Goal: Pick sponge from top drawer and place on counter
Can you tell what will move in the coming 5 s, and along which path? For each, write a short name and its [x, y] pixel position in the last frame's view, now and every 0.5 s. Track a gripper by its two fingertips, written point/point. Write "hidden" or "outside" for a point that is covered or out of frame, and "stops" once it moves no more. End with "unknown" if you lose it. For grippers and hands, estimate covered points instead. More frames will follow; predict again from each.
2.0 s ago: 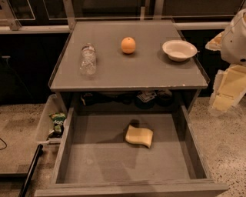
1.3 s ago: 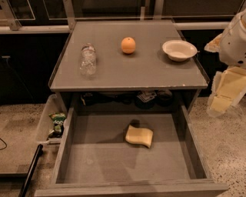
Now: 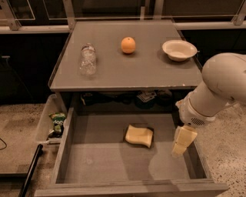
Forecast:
robot gripper: [175, 156]/[176, 104] [173, 157]/[175, 106] [166, 157]/[171, 110] [159, 157]/[166, 113] [153, 157]/[160, 117] [148, 157]/[153, 118] [143, 155]/[146, 115] [143, 156]/[146, 115] [143, 158]/[148, 118] [141, 154]/[145, 121] [139, 145]/[141, 129]

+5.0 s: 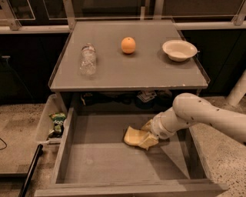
yellow sponge: [138, 138] [138, 138] [138, 138] [138, 136] [141, 128] [150, 107] [159, 80] [157, 77] [151, 66] [144, 51] [140, 48]
robot gripper: [139, 145]/[141, 129] [139, 143]/[141, 129] [139, 143]/[141, 130] [140, 142]/[141, 128] [143, 134]/[143, 120] [152, 113]/[152, 98] [162, 87]/[162, 71] [160, 83]/[160, 68] [154, 73]/[155, 57] [148, 58]/[148, 42] [144, 55]/[144, 40]

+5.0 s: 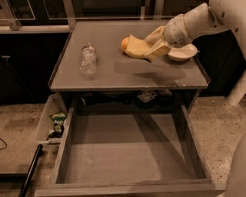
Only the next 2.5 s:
yellow sponge: [140, 48] [141, 57] [141, 62] [140, 64] stops
robot gripper: [144, 55]/[144, 40] [144, 61]/[144, 49] [143, 66]/[143, 54] [143, 68]/[142, 56] [142, 68]/[142, 57] [143, 71]/[142, 57]

